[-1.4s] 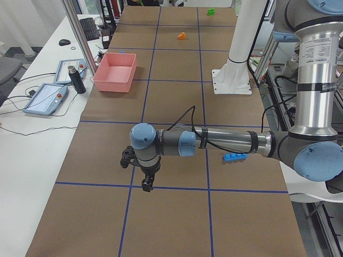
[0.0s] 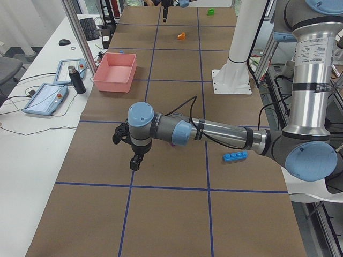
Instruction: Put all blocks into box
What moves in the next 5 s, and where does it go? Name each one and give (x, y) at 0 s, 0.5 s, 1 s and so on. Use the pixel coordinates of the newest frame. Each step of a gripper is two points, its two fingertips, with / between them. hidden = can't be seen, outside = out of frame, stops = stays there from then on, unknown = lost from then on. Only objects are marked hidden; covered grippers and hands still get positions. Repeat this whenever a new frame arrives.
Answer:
orange block: (182, 36) (182, 36) (182, 36) (182, 36) (181, 34) (173, 30) (161, 25) (149, 20) (136, 21) (128, 27) (125, 32)
robot's left gripper: (137, 168)/(146, 152) (138, 165)/(146, 148) (138, 165)/(146, 148) (138, 166)/(146, 149) (140, 165)/(148, 148) (144, 153)/(150, 137) (152, 138)/(160, 126) (159, 137)/(169, 127) (164, 138)/(174, 130) (167, 140)/(177, 131) (167, 143)/(176, 135)
robot's right gripper: (165, 22)/(166, 19) (172, 35)/(173, 31) (179, 39)/(180, 34) (181, 39)/(182, 36) (182, 36)/(182, 35) (175, 26)/(176, 24) (164, 20)/(165, 19) (149, 18)/(150, 17) (134, 22)/(136, 21) (126, 27)/(128, 26) (124, 33)/(126, 31)

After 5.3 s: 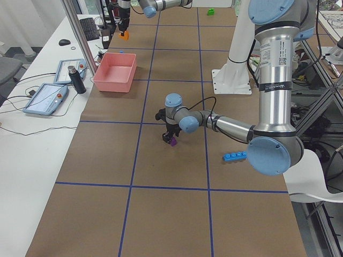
orange block: (124, 35) (122, 37) (120, 40) (124, 55) (126, 68) stops
purple block: (170, 139) (172, 135) (174, 131) (169, 119) (163, 103) (150, 80) (134, 71) (119, 62) (116, 63) (119, 70) (122, 77)
robot's left gripper: (169, 143)/(176, 137) (170, 143)/(177, 137) (176, 135)/(179, 131) (175, 123)/(178, 119) (167, 109)/(170, 105) (155, 78)/(157, 73) (133, 64)/(135, 60) (119, 61)/(120, 57) (117, 70)/(118, 67) (119, 75)/(120, 72) (119, 76)/(121, 69)
robot's right gripper: (123, 36)/(125, 35) (120, 39)/(122, 37) (119, 41)/(120, 39) (121, 53)/(122, 51) (121, 54)/(124, 49) (124, 38)/(127, 32) (130, 28)/(130, 22) (131, 31)/(131, 25) (127, 39)/(128, 33) (124, 48)/(125, 42) (122, 53)/(123, 47)

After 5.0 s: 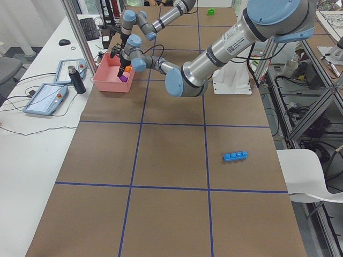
small blue block: hidden hidden hidden hidden (110, 41) (115, 55) (118, 67) stops
robot's left gripper: (119, 76)/(122, 69) (118, 75)/(122, 66) (118, 72)/(122, 63) (119, 72)/(123, 63) (120, 77)/(125, 67) (135, 99)/(140, 89) (150, 119)/(155, 108) (169, 139)/(171, 126) (189, 148)/(187, 135) (211, 151)/(208, 139) (223, 155)/(220, 143)
robot's right gripper: (122, 54)/(123, 48) (122, 57)/(124, 51) (123, 57)/(123, 54) (117, 50)/(118, 48) (113, 42)/(114, 40) (115, 52)/(116, 50) (116, 58)/(119, 53) (117, 49)/(122, 44) (135, 33)/(139, 27) (154, 17)/(153, 10) (161, 10)/(159, 3)

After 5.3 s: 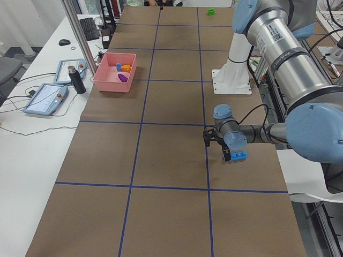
long blue block: (235, 156) (235, 156) (235, 156) (237, 152) (239, 145) (234, 134) (216, 116) (198, 99) (178, 89) (161, 82) (144, 76)
robot's left gripper: (226, 160)/(223, 147) (229, 158)/(226, 145) (231, 158)/(228, 145) (232, 158)/(229, 147) (233, 153)/(232, 148) (237, 136)/(236, 131) (222, 118)/(221, 113) (196, 101)/(195, 96) (175, 90)/(174, 85) (164, 88)/(163, 83) (147, 80)/(145, 76)
robot's right gripper: (162, 10)/(161, 3) (165, 10)/(163, 3) (165, 10)/(163, 3) (165, 10)/(163, 3) (166, 9)/(164, 2) (169, 9)/(167, 2) (179, 9)/(177, 3) (193, 11)/(190, 5) (201, 13)/(198, 8) (209, 13)/(205, 8) (213, 13)/(210, 8)

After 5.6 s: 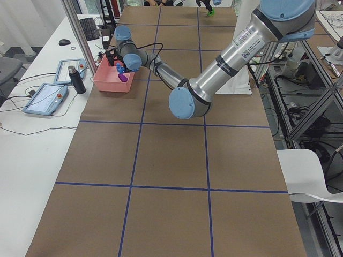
long blue block: (125, 69) (114, 61) (119, 68) (123, 72) stops
green block: (211, 12) (211, 12) (209, 11) hidden hidden hidden hidden hidden (122, 46) (125, 53) (129, 60)
robot's left gripper: (127, 73)/(125, 68) (114, 64)/(112, 60) (114, 61)/(111, 57) (121, 63)/(114, 53) (123, 65)/(116, 55) (125, 67)/(117, 57) (114, 77)/(108, 67) (107, 115)/(107, 103) (106, 141)/(109, 128) (106, 143)/(110, 130) (109, 145)/(112, 132)
robot's right gripper: (211, 14)/(208, 9) (211, 13)/(210, 11) (210, 13)/(209, 11) (202, 7)/(200, 5) outside outside (141, 11)/(140, 8) (125, 30)/(126, 28) (120, 47)/(120, 45) (120, 54)/(122, 50) (120, 45)/(122, 39)

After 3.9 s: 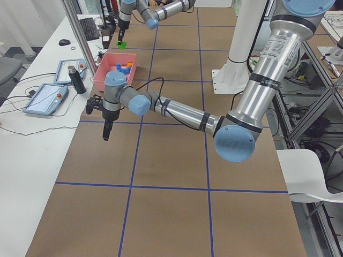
green block: (122, 45) (125, 52) (129, 59) stops
robot's left gripper: (106, 140)/(110, 128) (106, 143)/(110, 130) (108, 145)/(112, 132) (116, 154)/(120, 141) (132, 176)/(139, 160) (151, 187)/(158, 170) (158, 188)/(164, 170) (149, 183)/(154, 165) (144, 180)/(149, 162) (142, 178)/(147, 160) (140, 176)/(145, 158)
robot's right gripper: (120, 45)/(120, 43) (120, 54)/(122, 50) (120, 47)/(122, 41) (132, 23)/(132, 17) (152, 10)/(151, 4) (168, 9)/(167, 4) (176, 10)/(176, 6) (178, 7)/(178, 4) (174, 3)/outside (171, 2)/outside (171, 2)/outside

